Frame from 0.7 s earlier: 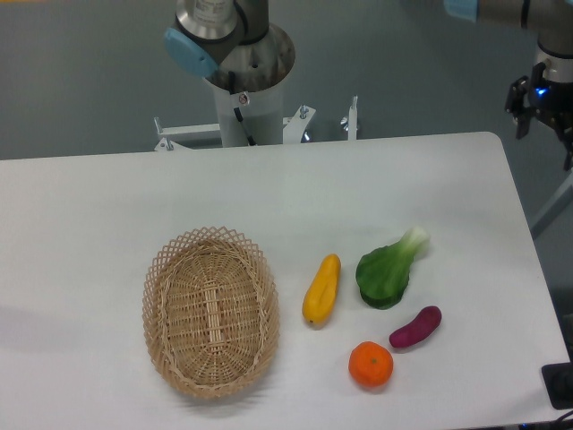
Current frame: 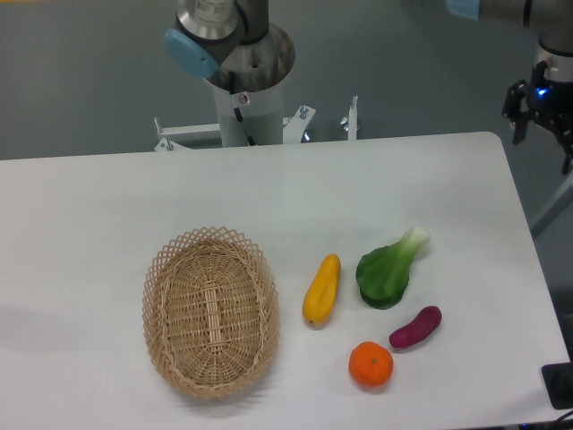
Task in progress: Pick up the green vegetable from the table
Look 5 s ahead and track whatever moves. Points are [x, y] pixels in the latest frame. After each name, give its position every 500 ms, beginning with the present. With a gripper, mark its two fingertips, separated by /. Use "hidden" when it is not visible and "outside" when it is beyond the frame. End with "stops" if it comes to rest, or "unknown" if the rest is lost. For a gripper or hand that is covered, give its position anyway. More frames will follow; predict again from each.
green bok choy: [389, 271] [389, 271] [389, 271] [389, 271] [389, 271] [389, 271] [395, 268] [412, 260] [424, 252] [430, 242] [434, 234]
gripper: [566, 169]/[520, 142] [543, 181]/[497, 155] [476, 225]/[432, 201] [443, 241]/[405, 214] [440, 252]/[404, 225] [429, 256]/[394, 228] [420, 252]/[408, 242] [436, 246]/[426, 239] [461, 216]/[450, 208] [466, 208]/[454, 200] [470, 204]/[458, 196]

